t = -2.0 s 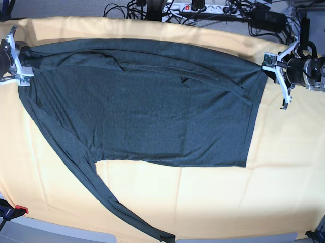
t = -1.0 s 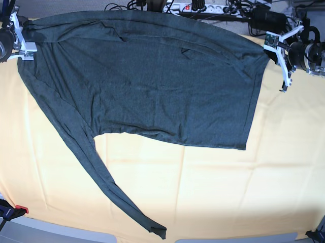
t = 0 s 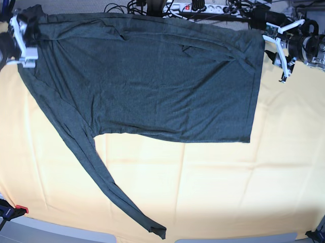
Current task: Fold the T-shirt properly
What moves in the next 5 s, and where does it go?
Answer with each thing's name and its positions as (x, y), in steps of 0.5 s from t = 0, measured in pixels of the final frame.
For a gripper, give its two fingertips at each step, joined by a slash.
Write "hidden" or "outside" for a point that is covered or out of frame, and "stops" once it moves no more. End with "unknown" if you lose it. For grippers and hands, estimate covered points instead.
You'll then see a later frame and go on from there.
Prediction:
dark long-sleeved T-shirt: (140, 80) (140, 80) (140, 80) (140, 80) (140, 80) (140, 80) (140, 80) (140, 80) (140, 80) (140, 82) (142, 89)
robot's left gripper: (266, 53)/(271, 37) (269, 98)/(269, 77) (281, 155)/(272, 144) (271, 152)/(262, 150) (258, 141)/(250, 140) (236, 140)/(235, 139) (236, 142)/(236, 142) (237, 142)/(236, 142) (237, 142)/(236, 142) (237, 142)/(236, 142) (241, 160)/(240, 160)
robot's right gripper: (35, 15)/(30, 29) (12, 83)/(6, 100) outside outside outside outside (38, 139)/(26, 147) (48, 125)/(37, 126) (54, 124)/(47, 122) (58, 118)/(57, 117) (47, 136)/(46, 135)

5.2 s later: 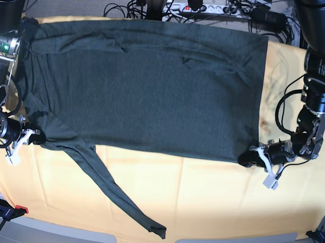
dark long-sleeved T-shirt: (143, 93) (142, 100) (141, 102) (140, 101) (139, 97) (138, 93) (137, 89) (136, 83) (135, 80) (135, 78) (135, 77)
robot's left gripper: (242, 163)/(242, 163) (244, 170)/(244, 170) (238, 173)/(237, 173) (224, 166)/(223, 165) (225, 144)/(224, 144) (234, 150)/(234, 149) (235, 142)/(234, 142) (241, 118)/(240, 117) (250, 113)/(249, 113) (252, 99)/(252, 98) (251, 98)/(250, 96)
robot's right gripper: (43, 145)/(42, 145) (38, 152)/(38, 151) (38, 151)/(37, 151) (43, 145)/(42, 145) (40, 138)/(39, 138) (43, 143)/(42, 143) (43, 129)/(42, 130) (42, 116)/(41, 117) (33, 108)/(32, 109) (32, 105)/(31, 106) (33, 95)/(30, 97)

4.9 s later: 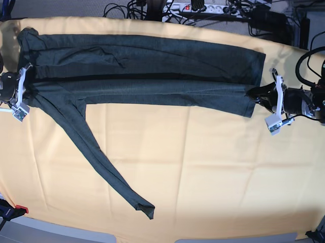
robot's left gripper: (251, 98)/(251, 97) (255, 105)/(247, 90) (254, 109)/(246, 93) (255, 109)/(247, 93) (254, 114)/(245, 99) (261, 126)/(251, 111) (260, 126)/(250, 112) (251, 126)/(241, 111) stops
robot's right gripper: (32, 95)/(31, 96) (31, 113)/(17, 127) (52, 131)/(37, 134) (80, 141)/(69, 141) (90, 139)/(79, 139) (82, 140)/(69, 140) (88, 145)/(87, 145) (91, 135)/(90, 135) (105, 95)/(104, 96) (108, 66)/(107, 68) (102, 91)/(89, 114)

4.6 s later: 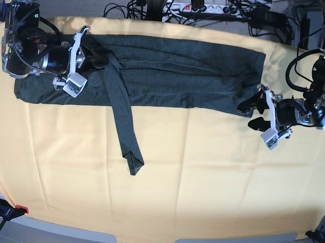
robot's left gripper: (250, 126)/(240, 111) (254, 126)/(243, 112) (254, 129)/(244, 115) stops
robot's right gripper: (108, 66)/(107, 68) (97, 100)/(82, 120) (114, 141)/(102, 146) (136, 144)/(127, 144) (154, 132)/(143, 136) (137, 142)/(124, 146) (135, 139)/(134, 139) (153, 136)/(153, 137) (168, 99)/(167, 100) (215, 86)/(214, 87) (232, 84)/(223, 108)

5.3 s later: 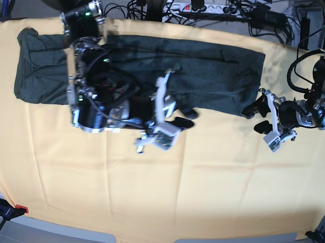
robot's left gripper: (256, 130)/(245, 116) (261, 146)/(248, 134) (294, 148)/(280, 142) (298, 106)/(286, 105) (292, 90)/(280, 89) (266, 90)/(253, 88) (246, 84)/(236, 82) (245, 85)/(243, 85) (236, 86)/(234, 85) (244, 88)/(233, 83) (243, 79)/(233, 73)
robot's right gripper: (197, 118)/(193, 127) (100, 125)/(99, 126) (53, 93)/(53, 93) (47, 74)/(46, 74) (47, 71)/(47, 72) stops

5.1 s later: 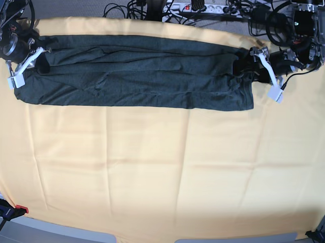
dark long-sleeved T-shirt: (136, 72) (136, 72) (131, 72) (125, 71) (115, 71) (108, 71) (102, 71) (99, 71) stops
robot's left gripper: (243, 79)/(233, 73) (238, 83)/(236, 82) (227, 84)/(226, 83) (209, 90)/(208, 88) (176, 80)/(175, 79) (151, 85)/(150, 84) (127, 88)/(125, 86) (117, 98)/(106, 86) (150, 114)/(150, 114) (185, 74)/(173, 61) (189, 72)/(174, 58)

